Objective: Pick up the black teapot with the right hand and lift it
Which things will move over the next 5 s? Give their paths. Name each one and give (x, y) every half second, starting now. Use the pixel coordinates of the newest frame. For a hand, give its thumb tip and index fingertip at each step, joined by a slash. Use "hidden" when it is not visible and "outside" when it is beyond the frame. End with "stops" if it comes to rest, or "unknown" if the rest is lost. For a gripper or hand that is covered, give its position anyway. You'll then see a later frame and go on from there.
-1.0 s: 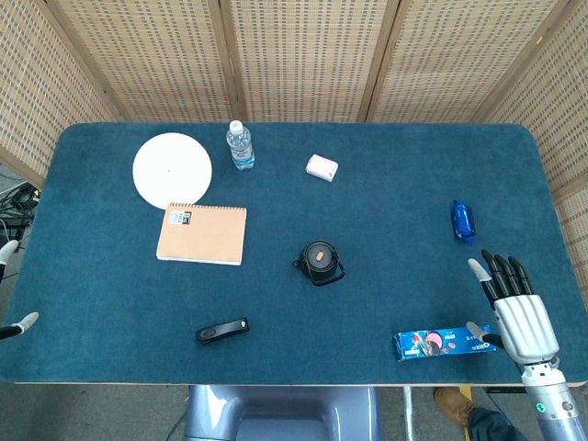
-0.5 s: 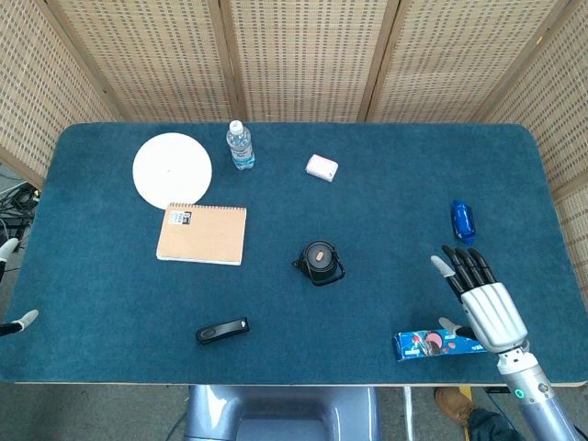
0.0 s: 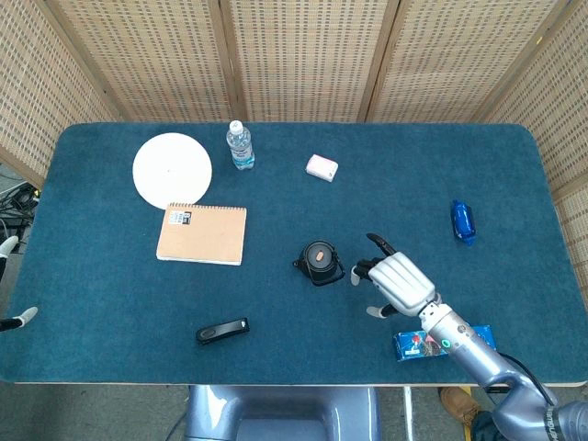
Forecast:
right robot hand: (368, 311)/(355, 283) (334, 298)/(321, 273) (322, 296)/(311, 274) (328, 299)/(318, 278) (330, 305)/(321, 284) (329, 305)/(324, 288) (322, 302)/(324, 287) (315, 293)/(327, 279) (307, 281)/(328, 269) (295, 273)/(324, 265) (297, 256)/(323, 263)

